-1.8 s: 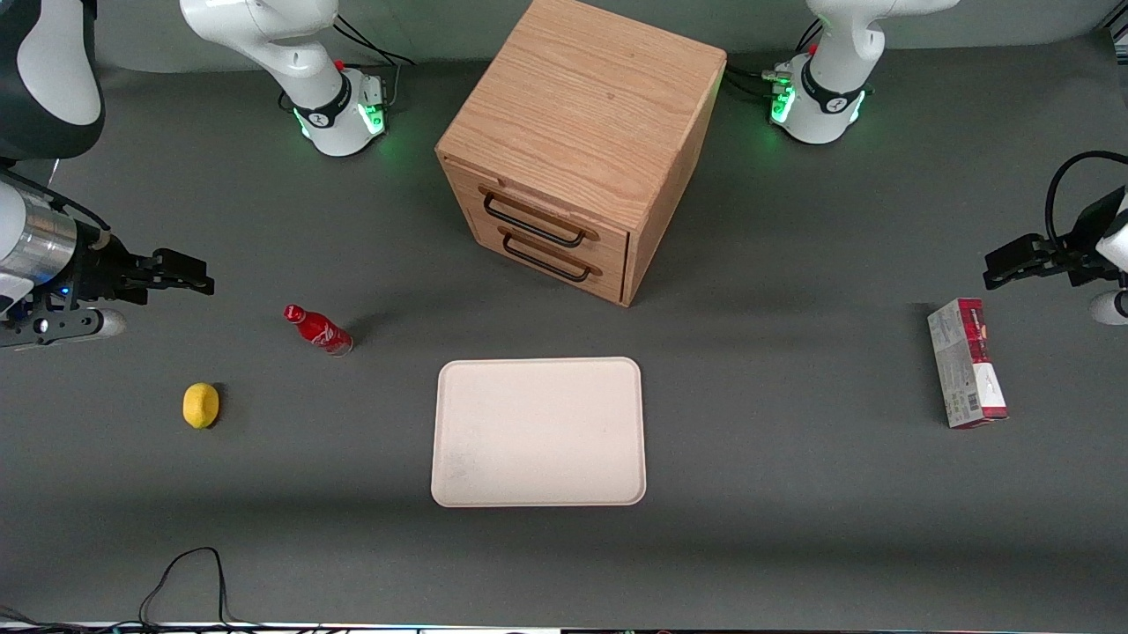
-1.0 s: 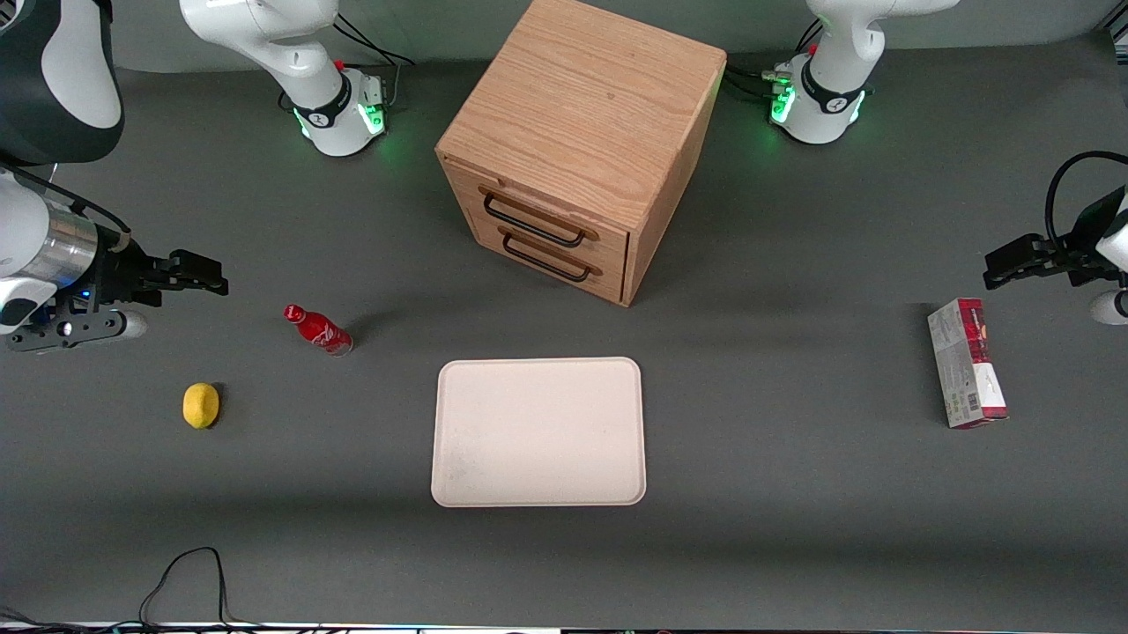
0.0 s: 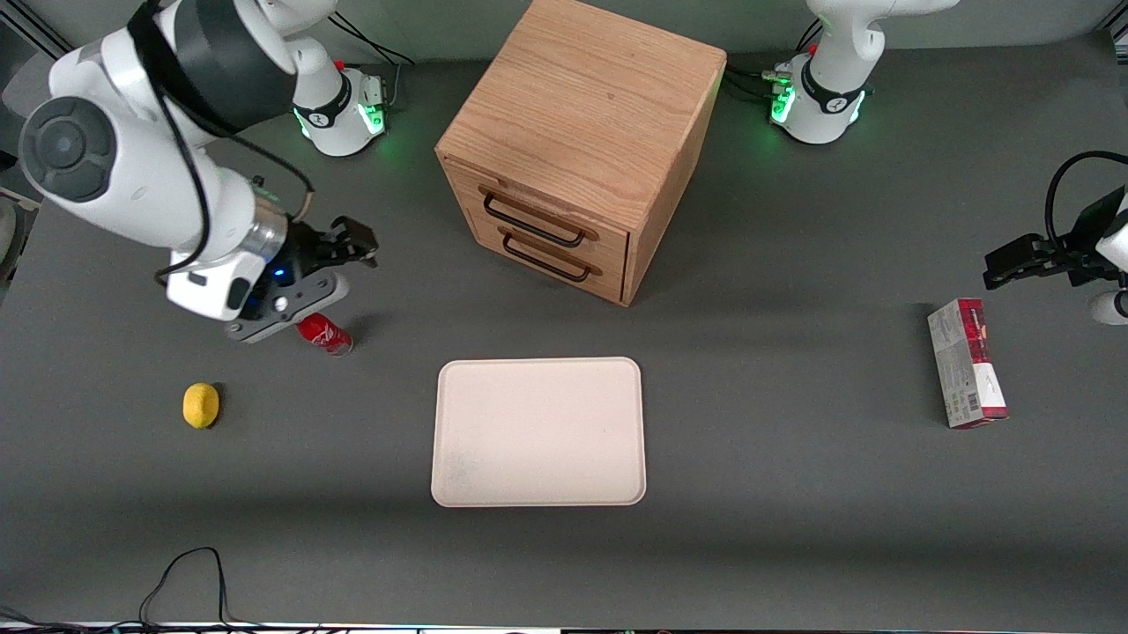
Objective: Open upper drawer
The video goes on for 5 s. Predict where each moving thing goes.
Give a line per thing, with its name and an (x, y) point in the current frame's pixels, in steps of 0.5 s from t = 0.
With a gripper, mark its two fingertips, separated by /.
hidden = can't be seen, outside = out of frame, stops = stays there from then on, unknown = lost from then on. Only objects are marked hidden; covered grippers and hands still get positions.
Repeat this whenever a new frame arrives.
gripper: (314, 292)/(372, 262) (375, 294)/(426, 255) (443, 293)/(484, 247) (485, 292)/(519, 242) (502, 285)/(530, 234) (511, 285)/(534, 233) (516, 282)/(537, 231) (519, 280)/(540, 230) (517, 284)/(538, 233) (508, 292)/(531, 242) (504, 291)/(528, 241)

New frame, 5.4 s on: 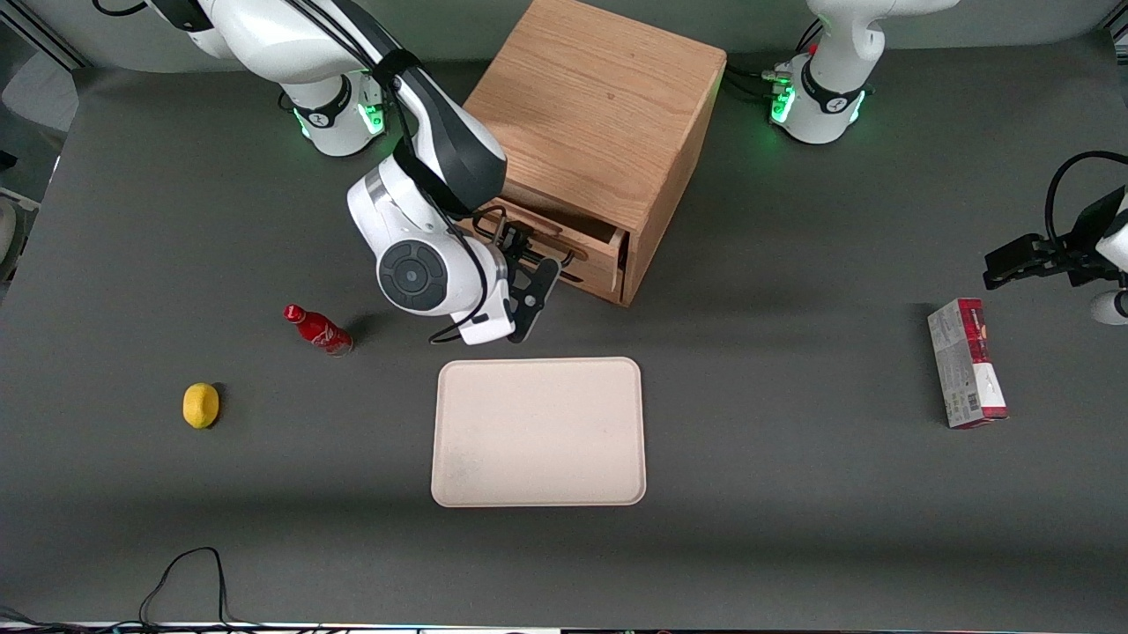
wooden upper drawer with black handle: (566, 167) (563, 172) (556, 185) (547, 201) (542, 209) (536, 218) (530, 230) (523, 241) (516, 254) (510, 264) (505, 275)
gripper: (502, 294)/(526, 245) (499, 298)/(524, 250) (486, 313)/(512, 266) (468, 330)/(496, 284) (464, 336)/(493, 289) (457, 350)/(487, 304) (450, 364)/(481, 318) (444, 375)/(475, 330) (432, 390)/(464, 345) (426, 400)/(459, 355) (414, 412)/(447, 368)

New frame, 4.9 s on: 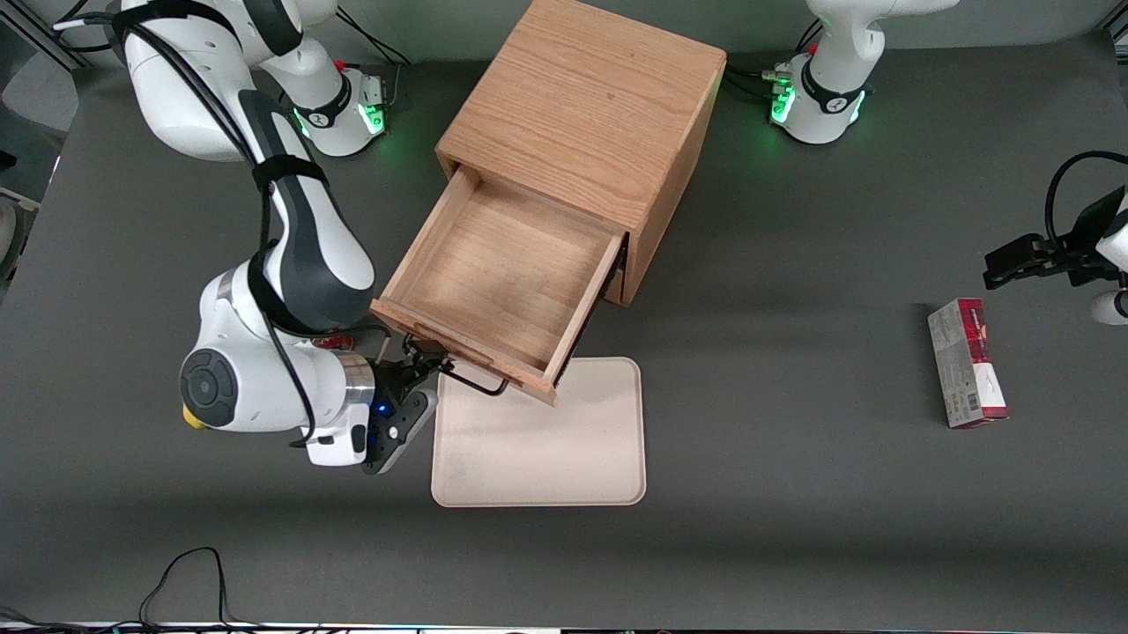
gripper: (416, 411)/(449, 366) (406, 418)/(440, 375) (404, 421)/(438, 379) (402, 422)/(436, 380) (386, 435)/(422, 392) (391, 428)/(426, 383) (329, 394)/(369, 345) (196, 346)/(247, 308) (164, 287)/(218, 267) (168, 267)/(224, 258) (152, 274)/(211, 265)

